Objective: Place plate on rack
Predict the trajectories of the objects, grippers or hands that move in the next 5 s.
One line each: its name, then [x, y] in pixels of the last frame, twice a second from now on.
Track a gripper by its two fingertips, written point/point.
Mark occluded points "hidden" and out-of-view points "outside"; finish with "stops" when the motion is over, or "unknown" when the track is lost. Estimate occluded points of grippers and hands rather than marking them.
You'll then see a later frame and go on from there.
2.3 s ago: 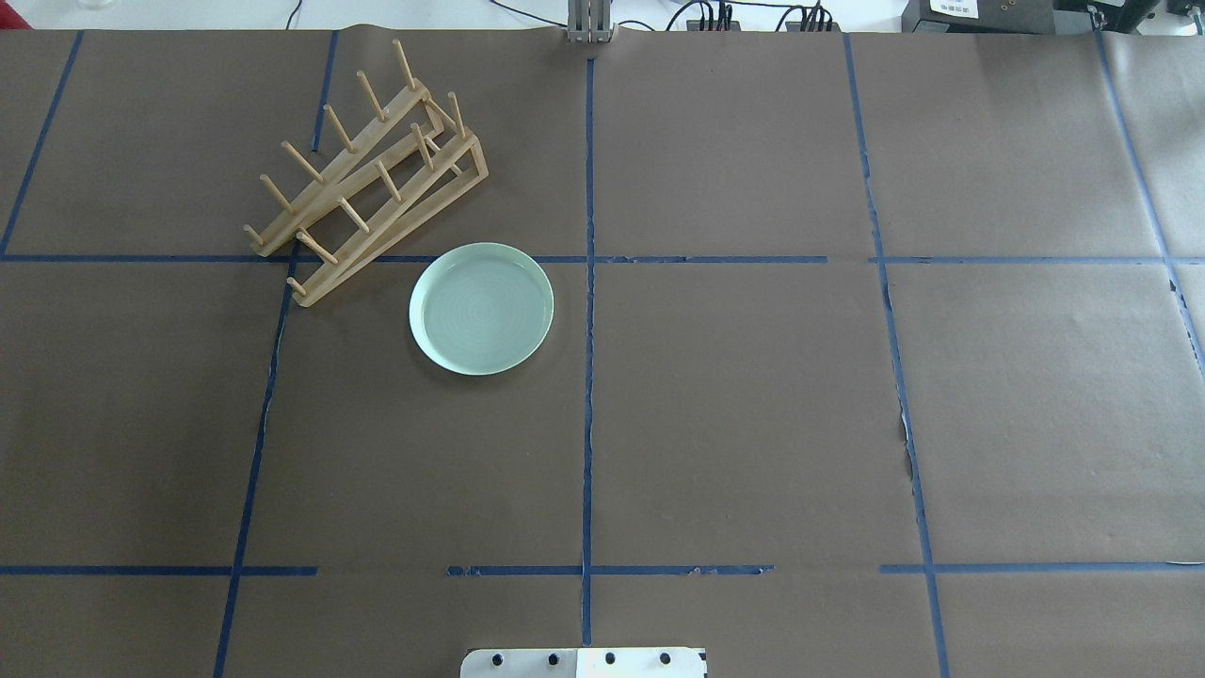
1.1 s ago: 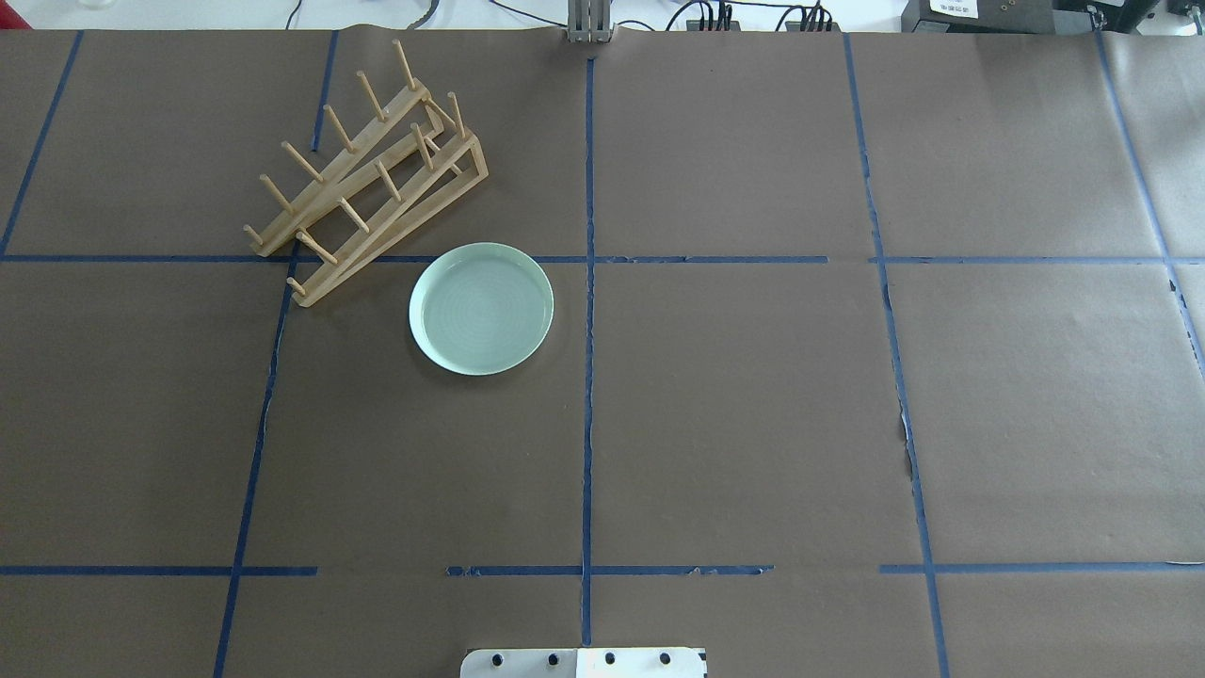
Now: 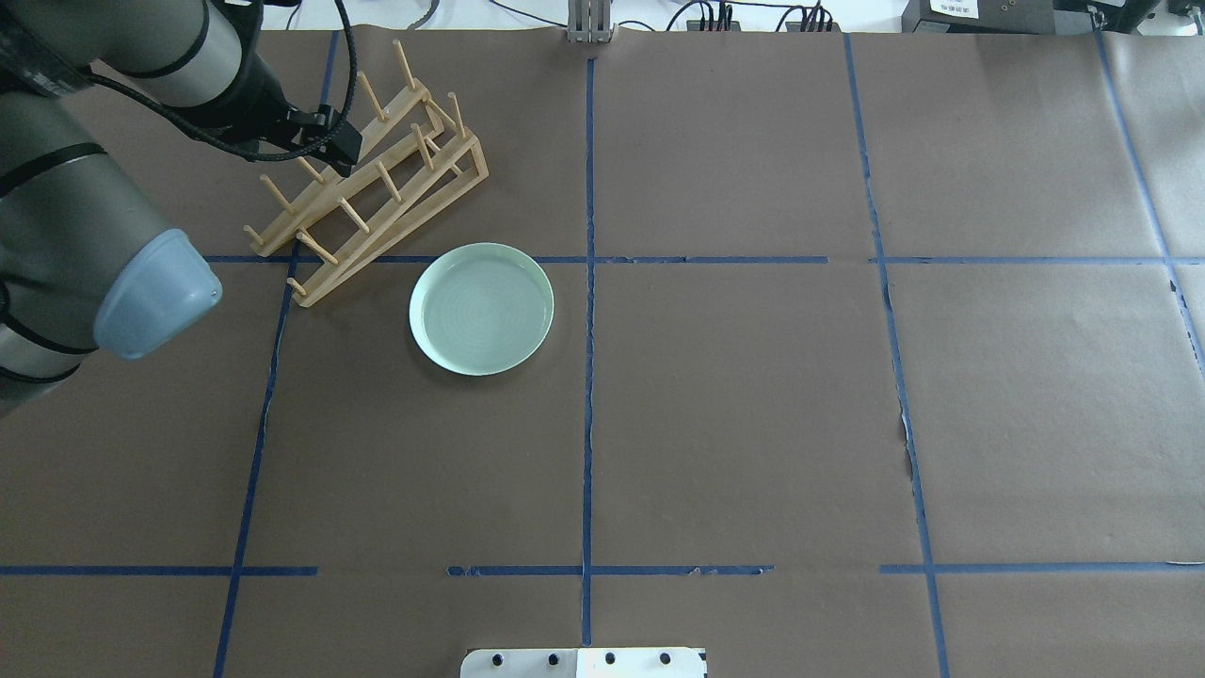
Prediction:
pale green plate: [482, 309] [482, 309] [482, 309] [482, 309] [482, 309] [482, 309] [482, 309] [476, 308] [429, 249] [337, 126] [304, 28]
robot's left gripper: [258, 151]/[344, 167] [353, 191]/[435, 203] [442, 270]/[518, 275] [489, 313]/[558, 313] [500, 322]/[567, 322] [506, 327]/[567, 327] [530, 328]/[551, 328] [543, 321]/[547, 321] [507, 235]/[510, 235] [406, 85]/[409, 84] outside

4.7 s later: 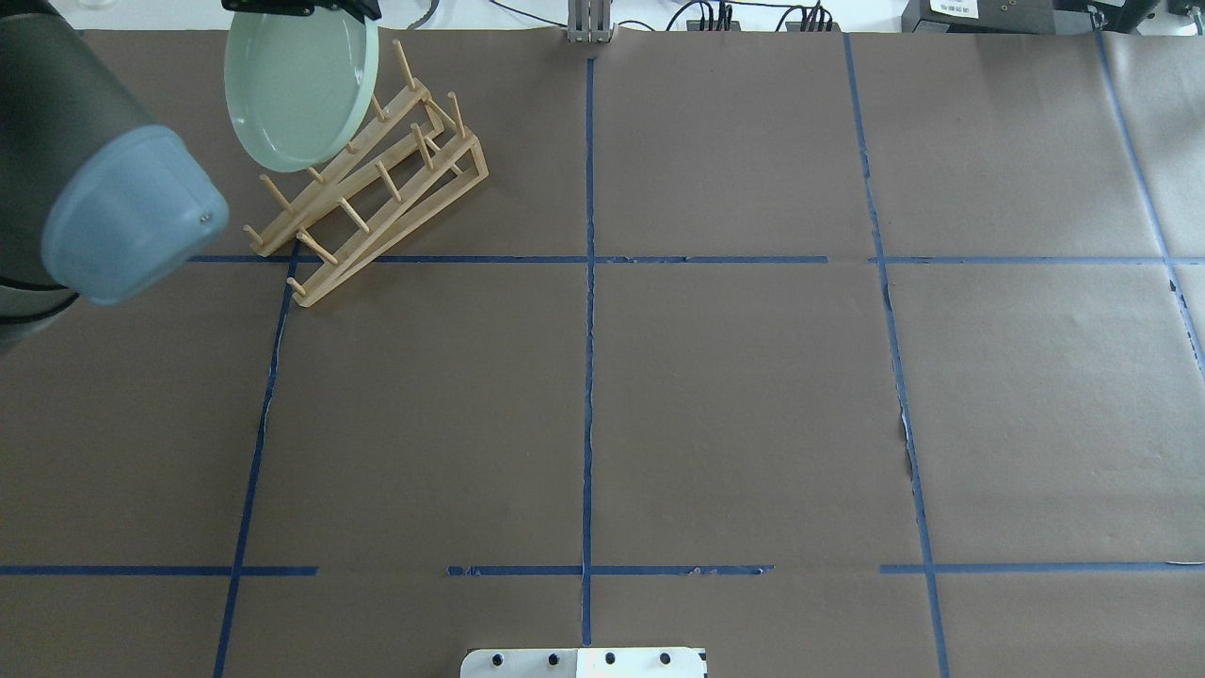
pale green plate: [301, 79] [312, 11] [339, 2] hidden hidden [390, 4] [393, 23] [398, 44] [403, 64] [407, 74] [411, 80]
robot's left gripper: [372, 12]/[374, 11] outside outside outside outside outside outside outside outside [380, 9]/[380, 7] [378, 17]/[378, 13]

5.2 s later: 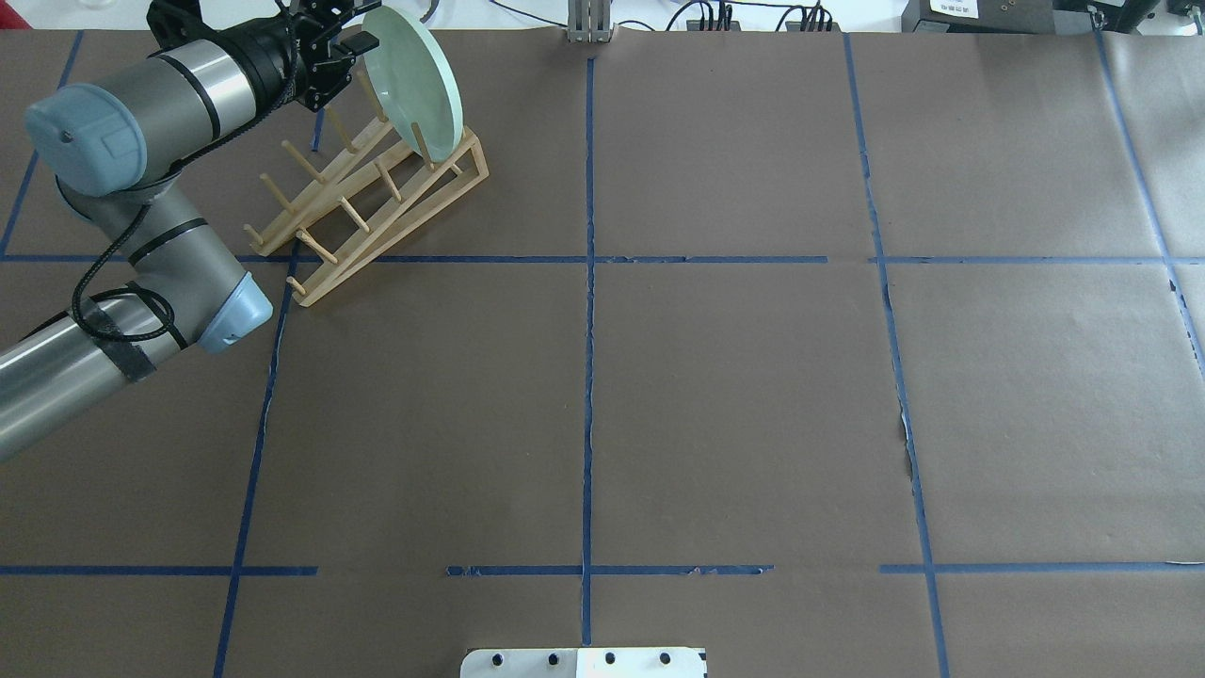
robot's left gripper: [375, 35]/[377, 0] [367, 54]/outside [343, 29]/outside [277, 16]/outside outside [21, 8]/[104, 36] outside outside outside outside outside

